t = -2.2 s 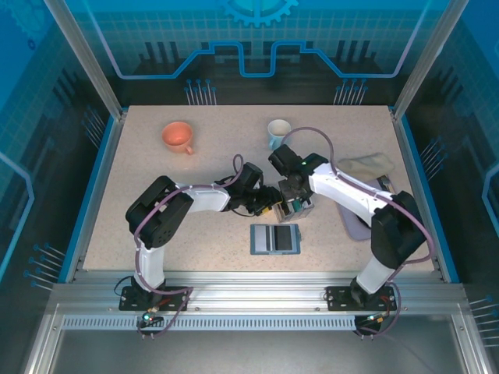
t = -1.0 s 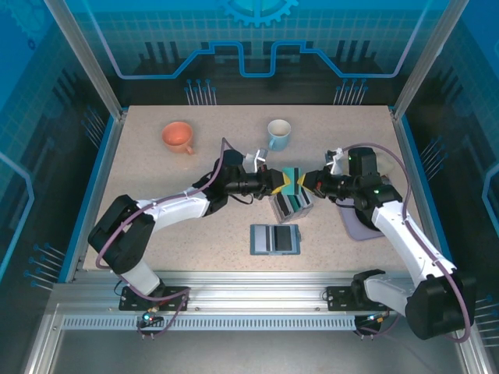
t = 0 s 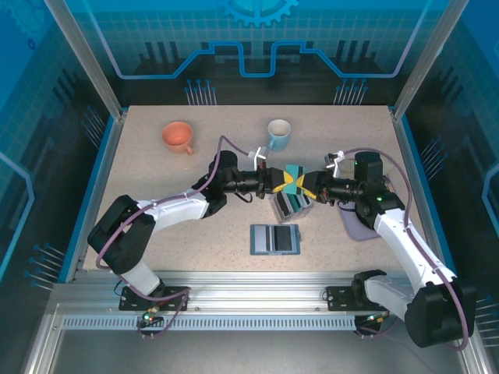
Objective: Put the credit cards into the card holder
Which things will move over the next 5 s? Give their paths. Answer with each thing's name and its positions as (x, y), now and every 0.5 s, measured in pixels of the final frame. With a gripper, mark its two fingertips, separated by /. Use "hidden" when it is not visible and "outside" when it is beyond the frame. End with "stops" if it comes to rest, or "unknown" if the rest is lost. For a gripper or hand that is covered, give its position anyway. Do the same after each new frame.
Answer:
teal credit card: (293, 179) (293, 180) (295, 196) (296, 213) (295, 220) (291, 218) (294, 231) (294, 234) (286, 233) (281, 232) (289, 225)
robot's left gripper: (292, 180)/(292, 180) (291, 181)/(292, 181) (271, 203)/(281, 194) (246, 211)/(262, 202) (230, 229)/(247, 220) (235, 239)/(253, 232) (243, 238)/(259, 233) (245, 240)/(256, 236) (248, 240)/(255, 238) (253, 241)/(259, 240) (245, 240)/(256, 236)
robot's right gripper: (297, 183)/(299, 186) (297, 183)/(298, 184) (310, 203)/(310, 203) (304, 226)/(304, 226) (297, 223)/(297, 223) (292, 221)/(292, 221) (298, 234)/(298, 234) (298, 236)/(298, 236) (294, 235)/(294, 235) (282, 233)/(282, 233) (297, 227)/(297, 227)

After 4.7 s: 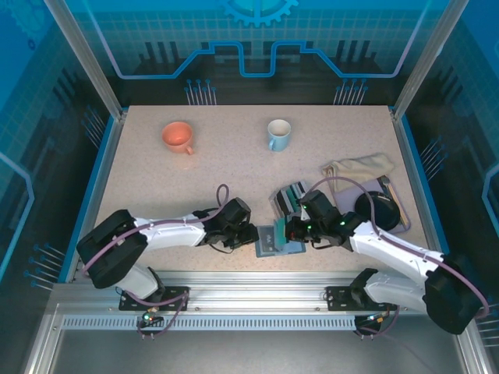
teal credit card: (281, 232) (294, 221) (282, 235) (278, 237) (285, 232) (282, 236) (279, 236) (277, 238) (275, 241) (276, 238) (273, 237)
robot's right gripper: (286, 232)/(286, 232) (298, 224)/(298, 224) (285, 236)/(285, 236) (282, 238)/(282, 238) (289, 234)/(289, 234) (286, 238)/(286, 238) (280, 239)/(280, 239) (284, 242)/(284, 242) (280, 242)/(280, 242) (283, 238)/(283, 238) (275, 240)/(277, 240)

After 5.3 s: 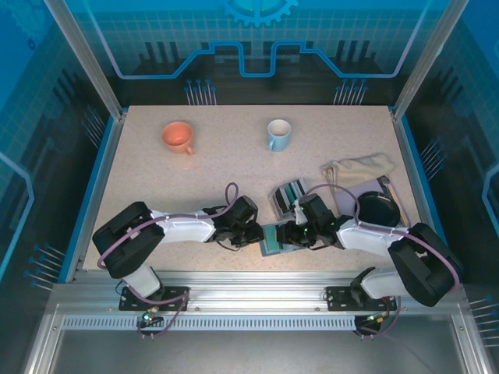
robot's left gripper: (256, 240)/(261, 238) (256, 240)/(261, 238) (256, 240)/(261, 238) (249, 238)/(256, 236) (250, 238)/(255, 236) (251, 239)/(256, 238) (249, 236)/(257, 233) (250, 238)/(262, 234) (254, 238)/(263, 235) (265, 229)/(274, 225) (277, 233)/(286, 229)
robot's right gripper: (277, 238)/(283, 239) (277, 239)/(280, 239) (277, 240)/(280, 240) (277, 243)/(283, 244) (276, 236)/(281, 237) (271, 236)/(275, 236) (284, 222)/(301, 222) (292, 236)/(309, 235) (298, 238)/(303, 238) (293, 238)/(298, 238) (297, 234)/(304, 236)

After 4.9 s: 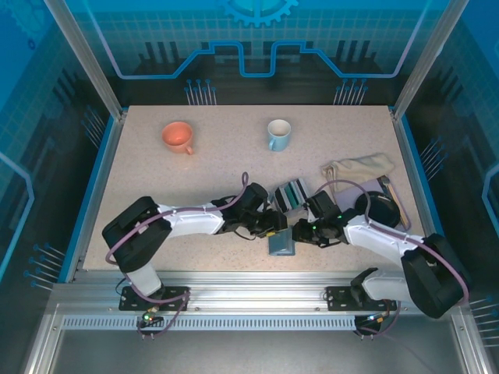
robot's left gripper: (278, 231)/(287, 227) (277, 233)/(285, 230) (277, 233)/(285, 230) (277, 234)/(285, 231) (267, 234)/(279, 230) (259, 237)/(271, 235) (268, 240)/(277, 239) (272, 240)/(280, 238) stops
robot's right gripper: (295, 236)/(301, 237) (298, 235)/(304, 236) (302, 233)/(308, 235) (304, 232)/(307, 233) (302, 232)/(302, 232) (299, 232)/(299, 232) (295, 231)/(295, 231) (287, 237)/(287, 237) stops

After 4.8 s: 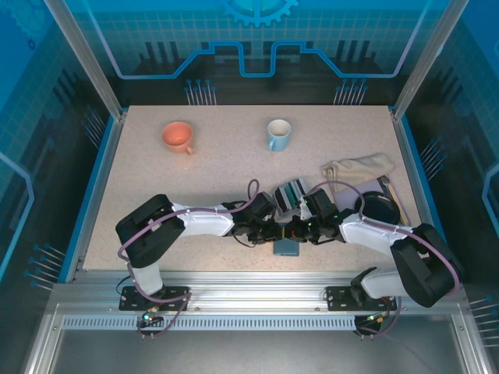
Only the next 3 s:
robot's left gripper: (274, 239)/(279, 239) (274, 240)/(279, 239) (253, 223)/(271, 221) (155, 193)/(184, 182) (142, 202)/(170, 195) (154, 184)/(181, 180) (156, 179)/(182, 176)
robot's right gripper: (284, 235)/(284, 235) (284, 236)/(284, 236) (308, 191)/(329, 194) (336, 185)/(364, 184) (322, 177)/(348, 173) stops

